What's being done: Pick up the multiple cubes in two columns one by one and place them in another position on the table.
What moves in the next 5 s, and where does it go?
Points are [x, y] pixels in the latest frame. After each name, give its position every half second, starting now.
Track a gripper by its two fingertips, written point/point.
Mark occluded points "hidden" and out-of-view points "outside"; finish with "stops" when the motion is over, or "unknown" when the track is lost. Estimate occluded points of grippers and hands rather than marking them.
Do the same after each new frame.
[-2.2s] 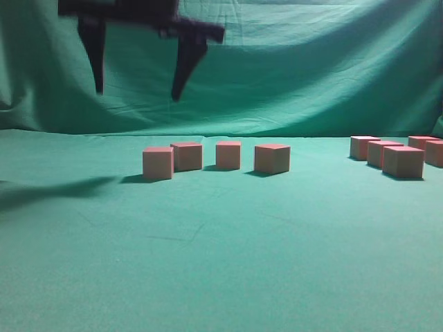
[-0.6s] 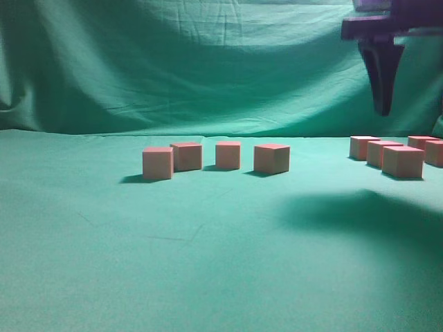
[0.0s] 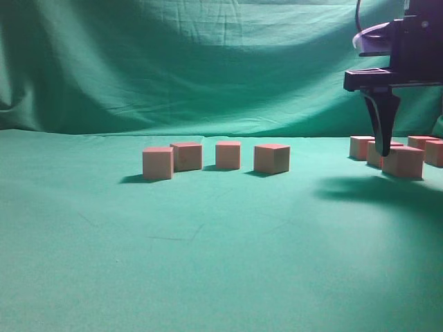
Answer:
pink cube: [403, 162] [402, 160] [392, 126] [381, 91] [297, 79] [194, 112] [167, 148] [171, 167] [173, 171] stops
black robot gripper: [383, 156]/[442, 153] [374, 155]/[436, 151] [367, 123]/[419, 118] [360, 90]/[402, 84] [277, 81]/[316, 75] [174, 113]/[211, 110] [148, 150]/[183, 147] [154, 170]/[186, 165] [154, 176]/[190, 167] [135, 165]/[202, 154] [118, 122]/[202, 115]

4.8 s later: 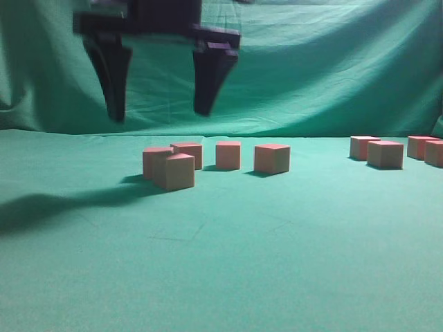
pink cube: hidden hidden hidden hidden hidden hidden hidden hidden [221, 93] [215, 150] [209, 170]
black robot gripper: [118, 122]/[202, 115] outside outside outside outside outside outside outside [210, 104]/[239, 100] [206, 163]/[231, 156] [201, 182]/[225, 173]

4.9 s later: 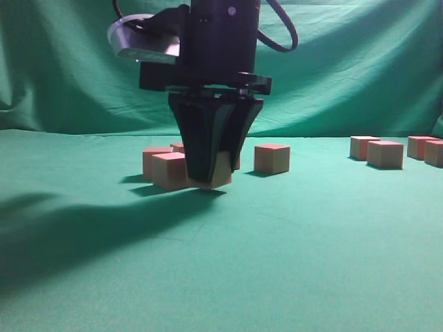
pink cube: [385, 154] [385, 154] [385, 154] [385, 154] [385, 154] [385, 154] [385, 154] [385, 154] [385, 154] [381, 72] [346, 34]
black robot gripper: [201, 182]/[225, 173] [201, 185]/[226, 176] [198, 186]/[230, 175] outside outside outside [382, 109]/[442, 108] [378, 132]/[425, 129] [374, 156]/[405, 152] [367, 78]/[397, 76] [326, 42]/[367, 36]

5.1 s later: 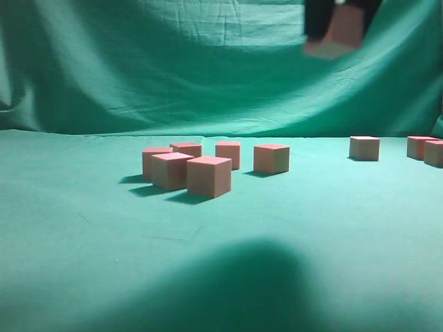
pink cube: [334, 32] [308, 83] [281, 134] [265, 170] [263, 184] [257, 185] stops
black robot gripper: [314, 40]/[357, 33] [288, 94]/[329, 87] [262, 147]/[301, 140] [246, 183]/[285, 176] [243, 198]/[283, 190] [238, 199]/[277, 192] [221, 202]/[298, 187] [221, 148]/[310, 126] [306, 43]/[376, 23] outside [441, 143]/[442, 140]

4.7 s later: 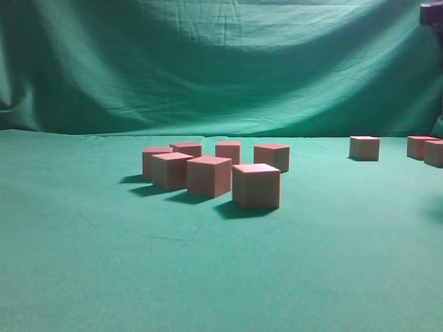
pink cube: [439, 154] [439, 154] [439, 154] hidden hidden hidden [355, 73] [275, 149] [261, 184] [255, 198] [254, 197]
black robot gripper: outside [441, 144]/[442, 141] [436, 159]/[442, 155] [440, 165]/[442, 160] outside outside [347, 86]/[390, 81] [268, 172]/[308, 161] [256, 208]/[292, 193] [251, 222]/[286, 204] [249, 221]/[284, 204]

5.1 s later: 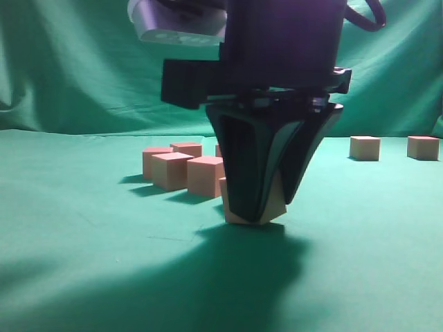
pink cube: [365, 148] [365, 148] [365, 148] [365, 148] [365, 148] [365, 148] [365, 148] [365, 148] [365, 148] [368, 146] [339, 60]
black robot gripper: [248, 221]/[284, 203] [247, 225]/[282, 207] [256, 232]/[290, 212] [241, 250]/[313, 200] [223, 134]/[304, 110] [287, 90]/[355, 77] [350, 46]/[407, 44] [344, 107]/[395, 109] [341, 144]/[391, 147] [353, 152]/[382, 152] [323, 66]/[352, 63]

